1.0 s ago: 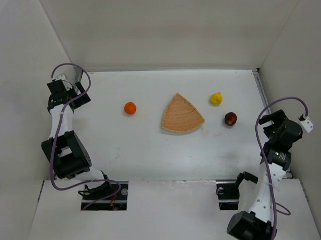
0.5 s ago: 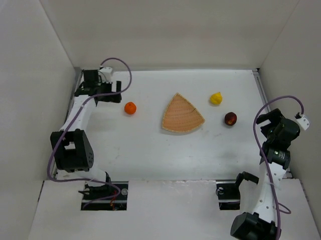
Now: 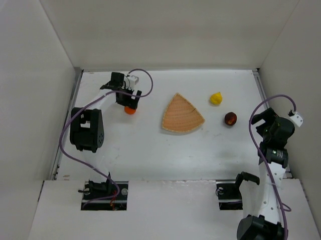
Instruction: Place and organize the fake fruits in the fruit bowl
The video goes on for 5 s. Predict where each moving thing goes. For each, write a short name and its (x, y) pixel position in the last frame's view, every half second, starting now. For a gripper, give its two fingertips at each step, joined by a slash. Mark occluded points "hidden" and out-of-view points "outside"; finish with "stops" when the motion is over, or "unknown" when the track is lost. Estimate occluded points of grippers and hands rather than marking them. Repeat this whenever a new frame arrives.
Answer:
orange: (130, 108) (134, 109) (175, 117) (182, 118) (182, 114) (183, 120) stops
dark red apple: (231, 119) (231, 119) (231, 119) (230, 119) (229, 119) (224, 116) (185, 98) (180, 107) stops
robot's left gripper: (123, 102)/(137, 107) (133, 106)/(141, 111) (183, 105)/(189, 113) (182, 112)/(190, 124) (157, 83)/(170, 95) (128, 87)/(142, 95) (126, 88)/(141, 96) (125, 89)/(140, 96) (125, 89)/(140, 97) (128, 91)/(142, 99) (128, 90)/(142, 99)
robot's right gripper: (256, 115)/(269, 128) (254, 115)/(267, 128) (237, 117)/(250, 128) (229, 108)/(242, 118) (224, 113)/(237, 121) (221, 113)/(231, 118) (181, 94)/(192, 96) (175, 99)/(190, 100) (214, 91)/(228, 97) (212, 97)/(224, 102) (211, 102)/(221, 105)

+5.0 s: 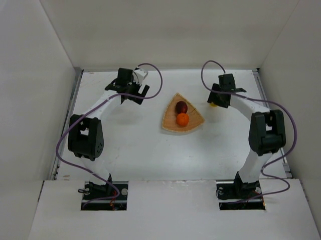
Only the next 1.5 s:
yellow pear: (214, 101) (197, 113) (193, 118) (193, 119)
robot's right gripper: (209, 102)/(218, 105) (189, 116)/(199, 118) (184, 115)/(199, 118) (207, 97)/(222, 102)

